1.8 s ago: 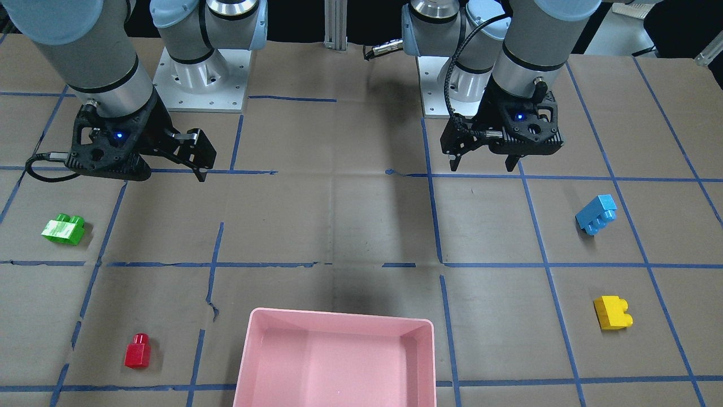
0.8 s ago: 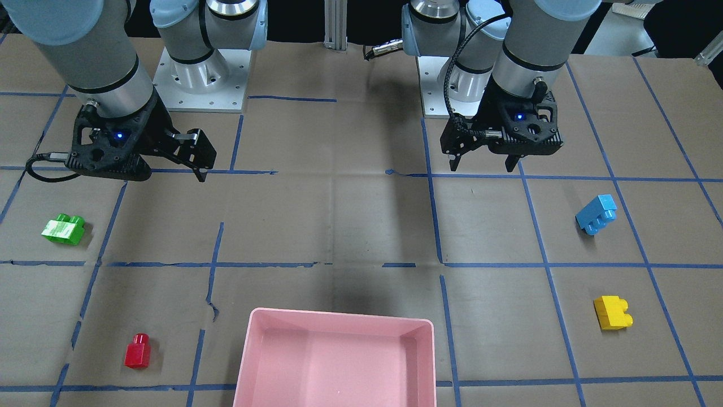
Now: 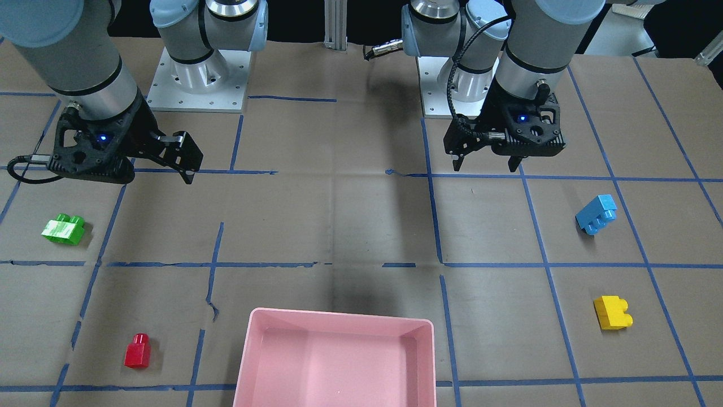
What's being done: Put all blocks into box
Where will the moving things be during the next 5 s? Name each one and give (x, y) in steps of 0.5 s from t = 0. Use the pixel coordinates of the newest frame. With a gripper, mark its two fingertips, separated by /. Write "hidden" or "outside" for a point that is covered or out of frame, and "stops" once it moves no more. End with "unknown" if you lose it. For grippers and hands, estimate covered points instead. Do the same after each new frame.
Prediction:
green block: (64, 230) (64, 230) (64, 230) (64, 230) (64, 230) (64, 230) (64, 230) (64, 230) (64, 230) (54, 231) (22, 236)
blue block: (596, 214) (596, 214) (596, 214) (596, 214) (596, 214) (597, 214) (599, 214) (601, 214) (606, 211) (597, 220) (561, 254)
robot's left gripper: (509, 170)/(459, 170) (570, 177)/(520, 176) (625, 177)/(581, 177) (647, 191)/(607, 191) (643, 209)/(605, 211) (624, 212)/(589, 213) (617, 214)/(583, 216) (609, 208)/(588, 209) (615, 199)/(601, 200) (611, 205)/(594, 204) (577, 234)/(558, 229)
robot's right gripper: (190, 181)/(135, 175) (166, 185)/(111, 176) (70, 189)/(16, 178) (4, 186)/outside (34, 205)/outside (62, 225)/(19, 219) (73, 232)/(33, 227) (86, 230)/(47, 225) (86, 230)/(48, 225) (81, 231)/(53, 226) (48, 237)/(17, 232)

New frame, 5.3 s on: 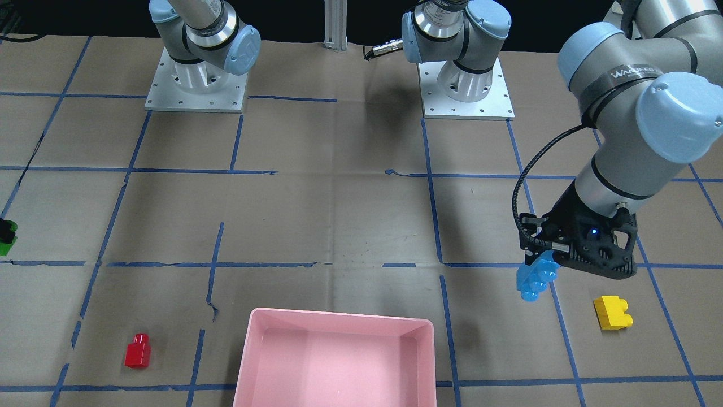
green block: (1, 239) (20, 245) (36, 249) (46, 251) (64, 262) (84, 278) (122, 301) (193, 339) (263, 376) (294, 386) (305, 381)
blue block: (537, 276) (472, 317) (414, 353) (373, 376) (360, 380) (361, 374) stops
robot's left gripper: (547, 267)/(526, 262) (490, 313)/(468, 311) (423, 345)/(402, 344) (381, 371)/(360, 370) (369, 366)/(339, 366) (432, 340)/(379, 337) (532, 272)/(480, 272) (592, 247)/(544, 247) (648, 255)/(601, 258) (662, 276)/(617, 282) (657, 299)/(617, 304)
robot's right gripper: (11, 238)/outside (26, 239)/outside (69, 247)/(25, 244) (78, 248)/(35, 246) (80, 252)/(37, 250) (87, 264)/(43, 262) (160, 300)/(116, 300) (260, 344)/(219, 342) (312, 371)/(269, 368) (323, 381)/(272, 377) (340, 366)/(290, 366)

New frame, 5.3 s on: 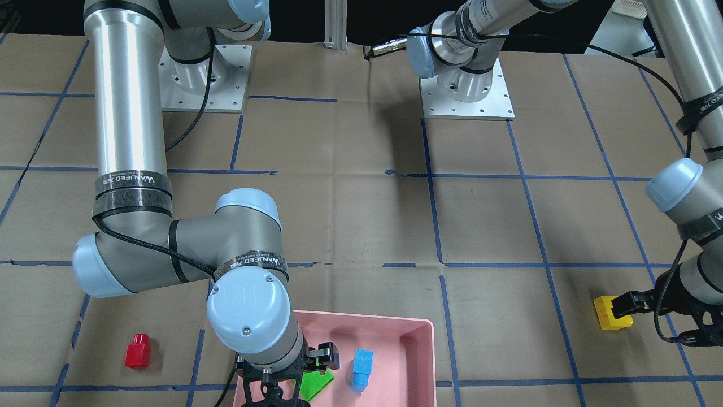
yellow block: (612, 313) (612, 313) (613, 313) (615, 312) (616, 311) (618, 301) (590, 290) (546, 292) (500, 317) (461, 343) (433, 370)
red block: (138, 352) hidden hidden hidden (138, 352) (138, 352) (138, 352) (136, 353) (131, 356) (120, 355) (95, 343)
robot's left gripper: (654, 310)/(614, 313) (635, 311)/(598, 313) (630, 312)/(594, 314) (623, 311)/(592, 313) (623, 310)/(598, 310) (632, 300)/(605, 300) (605, 282)/(576, 284) (558, 281)/(525, 282) (515, 308)/(481, 305) (471, 332)/(435, 329) (434, 359)/(399, 359)
robot's right gripper: (322, 367)/(271, 370) (287, 359)/(232, 360) (179, 359)/(121, 358) (125, 345)/(69, 348) (142, 340)/(92, 343) (157, 339)/(109, 350) (160, 340)/(117, 349) (154, 344)/(122, 348) (147, 346)/(129, 348) (132, 357)/(113, 358) (102, 348)/(80, 351)

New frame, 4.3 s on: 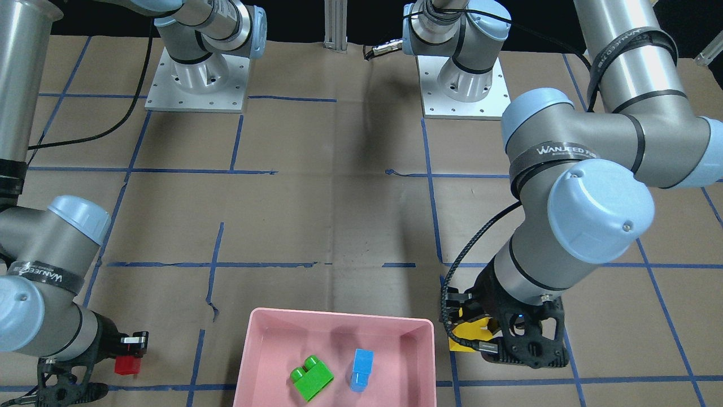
yellow block: (470, 333) (442, 361) (415, 389) (404, 396) (401, 392) stops
red block: (128, 358) (103, 347) (79, 335) (78, 331) (89, 330) (99, 329) (180, 346) (234, 357) hidden hidden hidden
robot's left gripper: (486, 328)/(450, 324) (445, 345)/(409, 344) (423, 379)/(389, 379) (422, 392)/(388, 394) (422, 386)/(384, 389) (426, 380)/(376, 379) (483, 312)/(430, 302) (513, 221)/(462, 215) (509, 187)/(459, 182) stops
robot's right gripper: (141, 351)/(122, 353) (111, 356)/(90, 358) (91, 329)/(68, 331) (109, 320)/(86, 321) (117, 320)/(94, 321) (118, 321)/(95, 321) (177, 326)/(154, 325) (271, 358)/(250, 355) (299, 375)/(275, 371) (323, 370)/(272, 362) (333, 362)/(283, 351)

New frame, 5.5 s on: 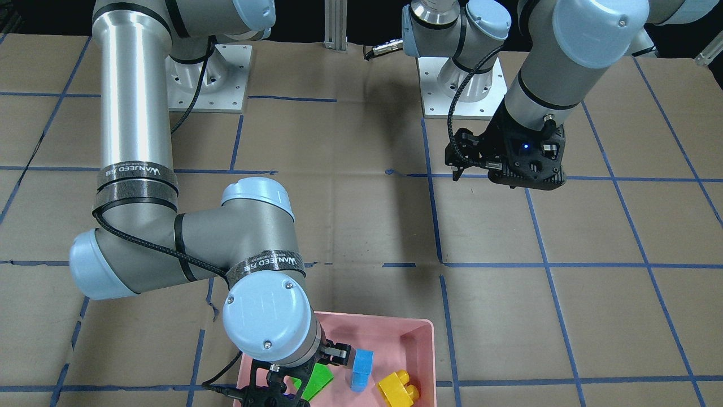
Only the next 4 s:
robot's right gripper: (335, 357)/(286, 344) (333, 364)/(281, 362) (333, 372)/(281, 387) (266, 374)/(207, 384) (198, 326)/(133, 330) (194, 211)/(131, 213) (190, 164)/(129, 164) (195, 158)/(135, 158) (195, 158)/(135, 157)

